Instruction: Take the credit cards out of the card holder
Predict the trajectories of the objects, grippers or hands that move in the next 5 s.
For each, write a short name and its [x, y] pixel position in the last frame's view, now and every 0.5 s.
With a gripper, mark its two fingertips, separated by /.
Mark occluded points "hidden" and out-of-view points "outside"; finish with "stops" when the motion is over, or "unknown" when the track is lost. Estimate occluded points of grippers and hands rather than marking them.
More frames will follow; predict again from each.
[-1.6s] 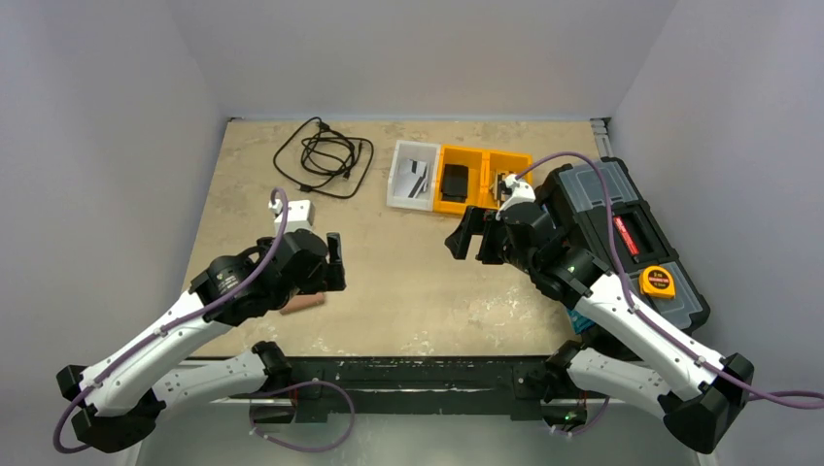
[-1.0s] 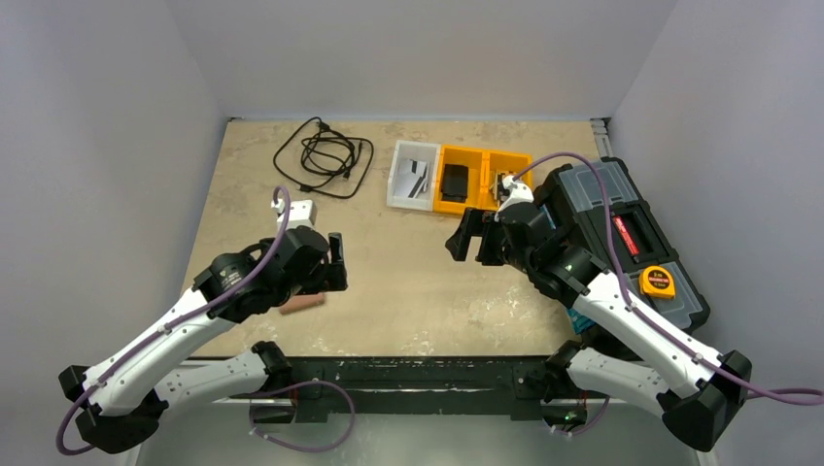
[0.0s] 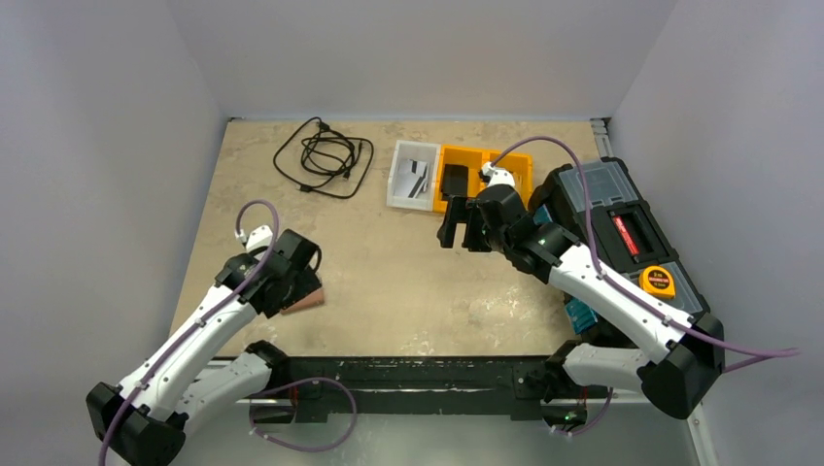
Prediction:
brown card holder: [303, 299] [305, 296] [308, 293] [318, 292] [386, 305] [395, 308] [395, 308] [395, 308] [395, 307] [395, 305] [403, 305]
robot's left gripper: [281, 302]/[309, 285] [289, 287]/[299, 275] [293, 288]/[302, 278] [316, 282]/[317, 281] [399, 298]/[401, 298] [390, 296]/[408, 299] [346, 308]/[356, 305] stops
robot's right gripper: [439, 233]/[477, 234] [441, 234]/[478, 234] [444, 240]/[481, 240] [447, 245]/[484, 245] [459, 268]/[495, 269] [449, 283]/[482, 284] [401, 303]/[435, 295] [407, 301]/[421, 298] [416, 298]/[418, 297] [407, 286]/[409, 286] [438, 288]/[440, 288]

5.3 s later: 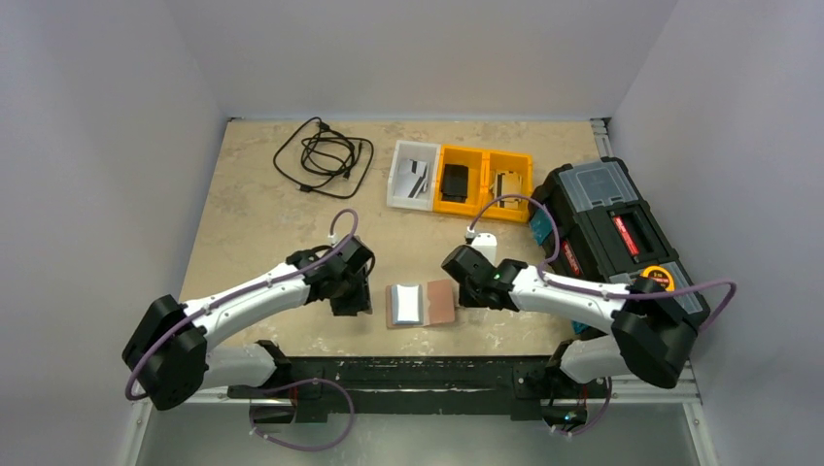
brown card holder: [421, 304] [420, 304] [419, 305] [417, 305] [412, 305] [400, 315] [393, 324] [393, 324] [394, 324] [384, 327] [385, 327]
gold credit card: hidden hidden hidden hidden [397, 306] [387, 317] [381, 327] [383, 328] [384, 326] [375, 328] [376, 328]
robot's left gripper: [358, 312]/[370, 310] [372, 306]/[384, 303] [360, 299]/[372, 295] [354, 305]/[365, 302] [355, 306]/[366, 303] [359, 307]/[369, 304] [375, 317]/[377, 316] [374, 315]/[376, 314] [383, 312]/[386, 312] [402, 316]/[405, 316] [404, 318]/[408, 318]
robot's right gripper: [466, 296]/[468, 296] [457, 292]/[473, 292] [393, 282]/[416, 277] [397, 306]/[424, 300] [408, 302]/[416, 301] [399, 313]/[401, 313] [391, 316]/[399, 316] [412, 311]/[423, 310] [423, 321]/[431, 319] [416, 326]/[423, 325] [411, 319]/[417, 319]

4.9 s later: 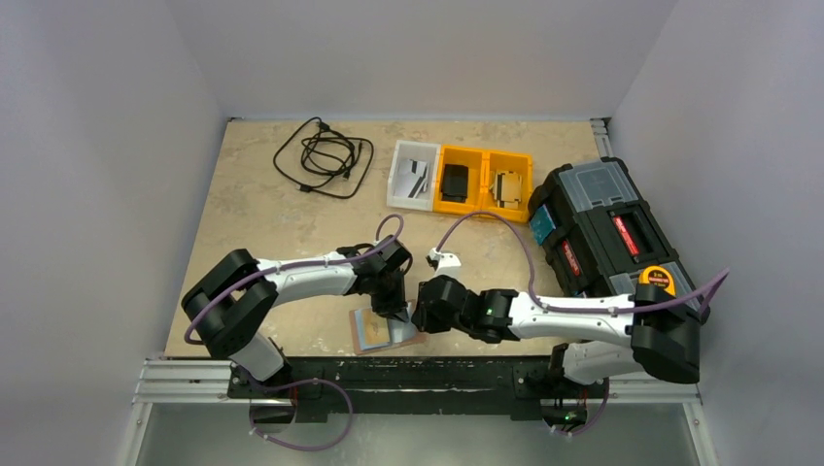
gold credit card: [376, 328] [375, 328] [375, 327] [375, 327] [376, 327] [379, 326] [380, 326] [381, 326] [383, 324] [386, 321] [392, 319]
robot's left gripper: [404, 318]/[408, 318] [398, 316]/[403, 315] [358, 318]/[364, 318] [356, 319]/[359, 318] [361, 319]/[363, 319] [366, 318]/[368, 318] stops
robot's right gripper: [413, 318]/[419, 318] [409, 329]/[412, 328] [404, 330]/[408, 329] [384, 332]/[395, 330] [383, 330]/[394, 329] [385, 328]/[394, 328] [389, 326]/[395, 327] [390, 325]/[393, 326] [393, 324]/[394, 324] [398, 322]/[399, 323] [407, 319]/[409, 319]

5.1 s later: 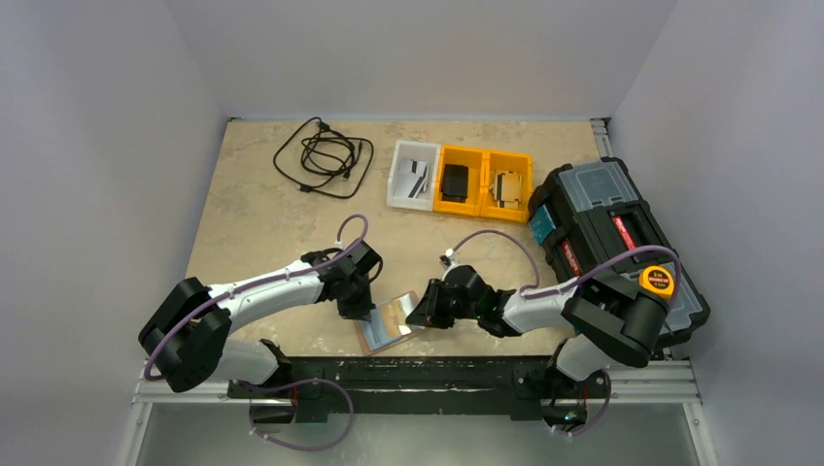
gold credit card: [394, 318] [398, 317] [401, 316] [407, 307] [413, 294] [445, 230] [484, 198] [498, 190] [500, 191] hidden [506, 188]
robot's left gripper: [368, 317]/[369, 316] [368, 316]/[369, 316] [367, 316]/[368, 316] [366, 316]/[367, 316] [355, 303]/[369, 301] [336, 300]/[365, 297] [332, 300]/[362, 298] [329, 301]/[358, 299] [328, 301]/[358, 298] [329, 302]/[359, 299] [315, 311]/[344, 303]
robot's right gripper: [406, 319]/[410, 320] [397, 318]/[402, 320] [405, 318]/[406, 318] [418, 316]/[419, 316] [420, 306]/[421, 306] [456, 220]/[458, 220] [513, 170]/[515, 170] [511, 171]/[512, 171] [503, 173]/[521, 174] [471, 185]/[494, 187] [399, 282]/[418, 276]

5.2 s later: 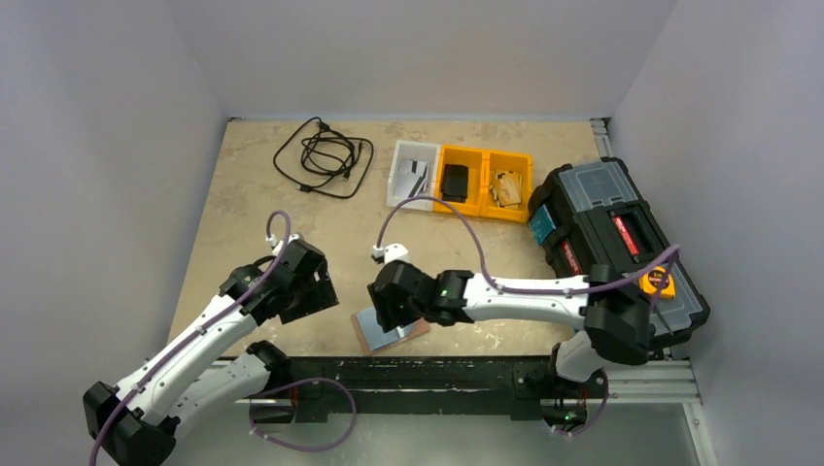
robot's left gripper: [306, 312]/[335, 301] [307, 314]/[335, 302] [311, 313]/[339, 302] [327, 313]/[349, 305] [354, 318]/[359, 316] [372, 324]/[376, 323] [396, 323]/[401, 322] [393, 317]/[401, 315] [343, 314]/[352, 311] [338, 319]/[347, 316] [346, 324]/[354, 321]
robot's right gripper: [379, 319]/[398, 310] [368, 332]/[386, 321] [371, 333]/[387, 324] [378, 330]/[381, 329] [380, 329]/[381, 328] [392, 332]/[398, 331] [396, 323]/[408, 322] [396, 326]/[408, 324] [367, 329]/[381, 325] [370, 335]/[386, 330] [379, 334]/[382, 333]

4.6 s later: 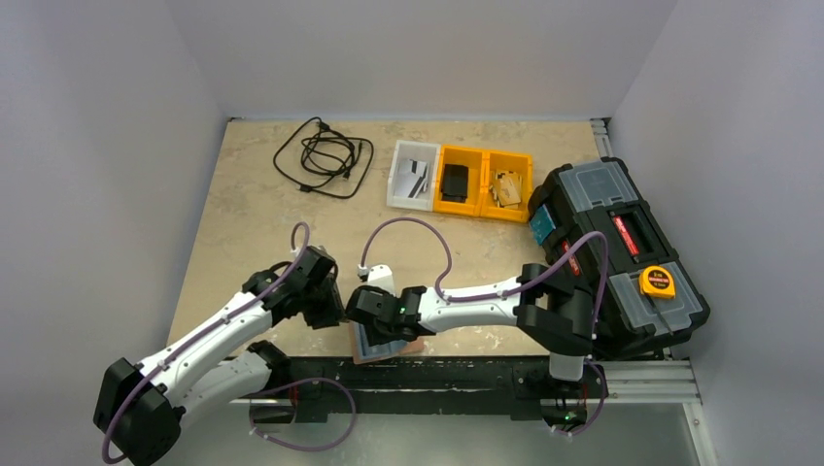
robot's left gripper: [339, 322]/[347, 318] [350, 325]/[358, 322] [363, 332]/[371, 330] [371, 329]/[375, 328] [371, 328]/[372, 327] [386, 323]/[387, 323] [403, 325]/[410, 325] [404, 327]/[419, 325] [381, 307]/[396, 304] [357, 322]/[364, 321] [360, 321]/[364, 321]
robot's right gripper: [373, 335]/[384, 331] [378, 334]/[382, 334] [379, 335]/[382, 334] [379, 335]/[383, 335] [381, 334]/[389, 333] [391, 322]/[403, 321] [406, 315]/[419, 314] [414, 316]/[426, 315] [393, 322]/[403, 321] [374, 333]/[382, 332] [384, 331]/[392, 331]

